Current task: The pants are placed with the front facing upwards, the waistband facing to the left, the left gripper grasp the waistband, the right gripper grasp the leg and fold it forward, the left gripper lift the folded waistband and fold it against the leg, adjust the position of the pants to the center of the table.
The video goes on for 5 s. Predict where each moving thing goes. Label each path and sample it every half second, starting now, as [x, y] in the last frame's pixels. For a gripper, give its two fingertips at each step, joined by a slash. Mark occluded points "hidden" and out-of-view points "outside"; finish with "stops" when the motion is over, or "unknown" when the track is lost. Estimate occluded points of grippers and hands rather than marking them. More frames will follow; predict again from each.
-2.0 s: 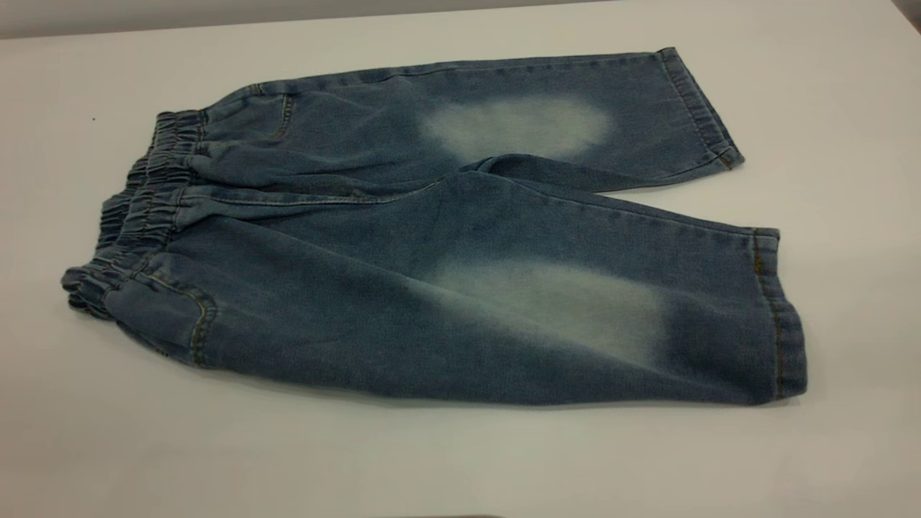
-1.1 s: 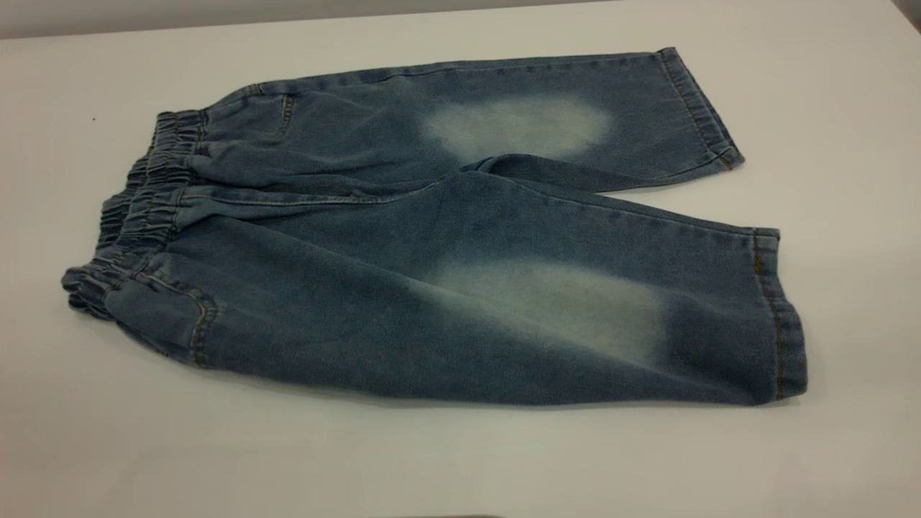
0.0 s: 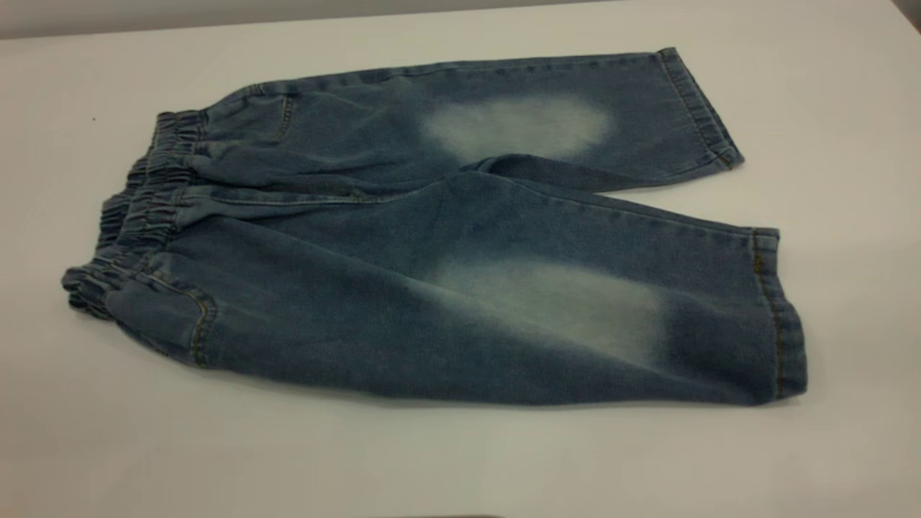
robot's left gripper: outside outside outside outside/[50, 216] [5, 282]/[81, 249] [52, 309]/[121, 270] [60, 327]/[128, 289] [76, 328]/[116, 307] [101, 281]/[108, 278] [89, 214]/[96, 210] [90, 214]/[96, 211]
robot's right gripper: outside outside outside [822, 169]/[887, 195] [805, 135]/[867, 163] [805, 135]/[867, 162] [807, 133]/[870, 160] [809, 131]/[871, 158] [789, 235]/[851, 263] [756, 357]/[818, 386] [730, 391]/[787, 420]

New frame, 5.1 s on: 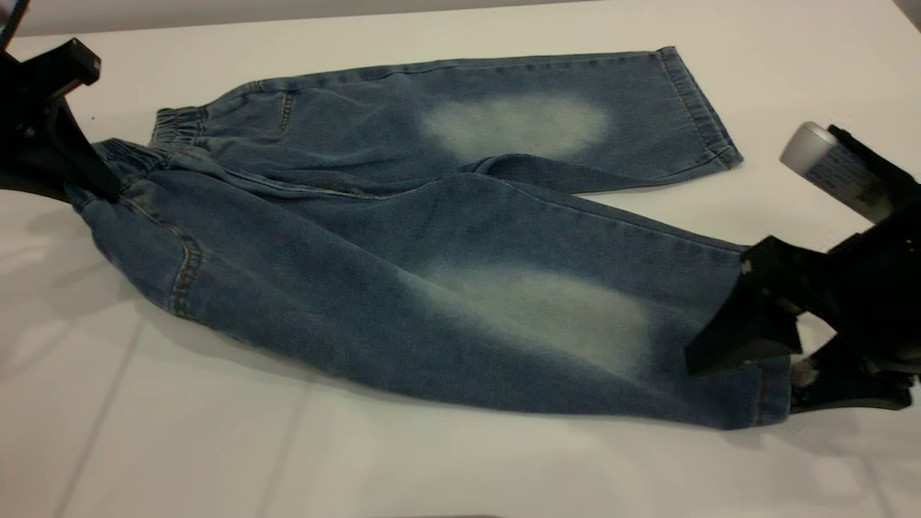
blue denim pants: [437, 237] [431, 235] [414, 223] [371, 227] [353, 178] [337, 149] [326, 138] [330, 153] stops
robot's left gripper: [90, 214]/[96, 211] [90, 215]/[96, 211] [67, 187]/[74, 183] outside [8, 91]/[15, 84] [61, 121]/[64, 113] [41, 127]/[42, 118] [74, 156]/[75, 147] [68, 154]/[88, 114] [60, 104]/[104, 68] outside
robot's right gripper: [715, 383]/[771, 413] [712, 382]/[729, 392] [725, 351]/[728, 353] [753, 219]/[756, 221] [662, 61]/[665, 63] [611, 23]/[613, 25] [598, 36]/[600, 39] [590, 42]/[596, 53] [574, 17]/[600, 62] outside/[586, 29] outside/[578, 34]

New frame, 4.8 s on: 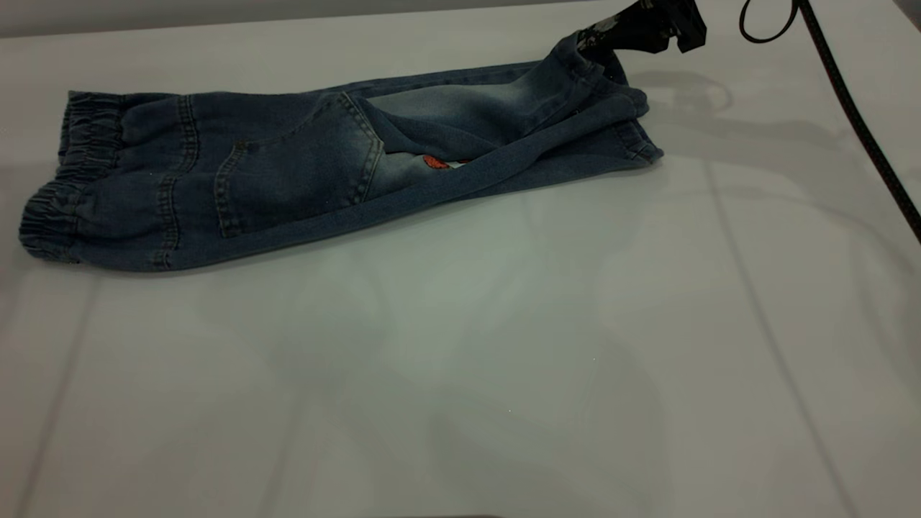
blue denim pants: [328, 158] [328, 161] [328, 161] [328, 161] [328, 161] [330, 161] [332, 158] [327, 158] [293, 148] [276, 135] [295, 129]
robot's left gripper: outside outside/[31, 99] outside/[23, 195] outside outside/[18, 212] [25, 286]/[55, 228] [36, 277]/[58, 232] [42, 261]/[45, 255] outside outside outside
robot's right gripper: outside/[580, 34] outside/[568, 42] [524, 12]/[555, 56] [523, 14]/[555, 58] [524, 14]/[556, 58] [525, 14]/[556, 58] [521, 16]/[553, 60] [433, 45]/[470, 88] [300, 18]/[348, 54] [246, 111]/[295, 141] [271, 132]/[319, 156]

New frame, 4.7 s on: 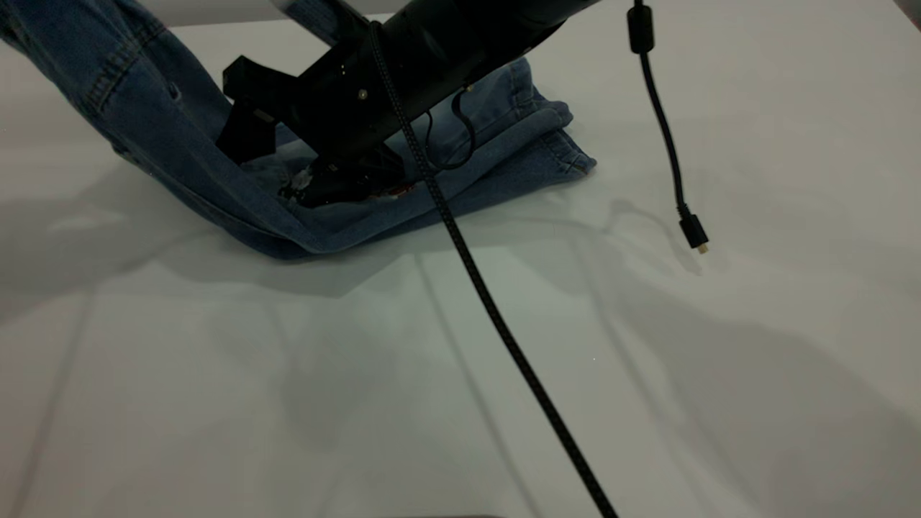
blue denim pants: [276, 129] [310, 129] [344, 127] [368, 130] [381, 145] [396, 157] [397, 155] [397, 154] [397, 154] [399, 156] [407, 164]
robot's left gripper: outside outside outside outside outside [461, 34]/[469, 31] [452, 19]/outside outside outside outside outside
robot's right gripper: [217, 165]/[268, 192] [369, 134]/[415, 149] [372, 166]/[419, 174] outside outside outside outside outside [392, 9]/outside [362, 128]/[406, 95] [430, 199]/[472, 169]

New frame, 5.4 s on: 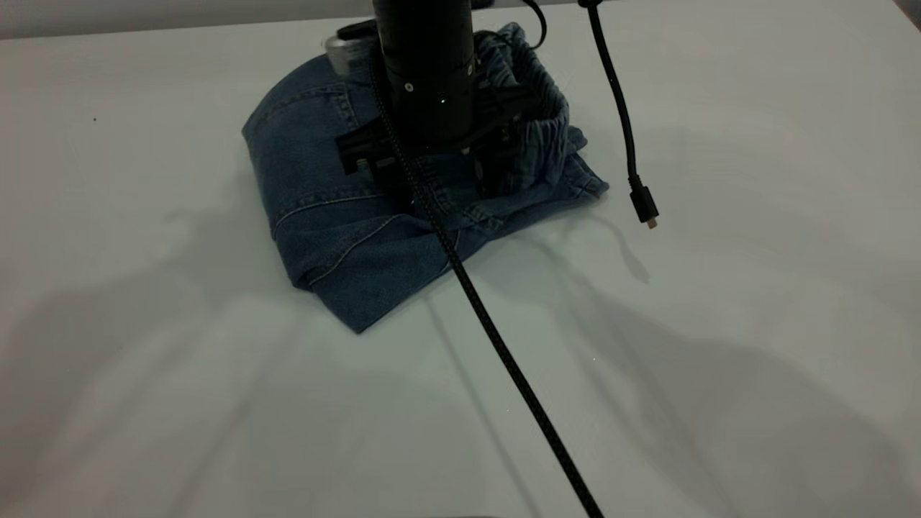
blue denim pants: [416, 171] [439, 171] [437, 164] [437, 164] [448, 169] [456, 173] stops
robot's right gripper: [425, 223]/[478, 207] [420, 224]/[476, 228] [383, 69]/[444, 67] [412, 53]/[473, 42] [553, 143]/[609, 128] outside outside outside stops

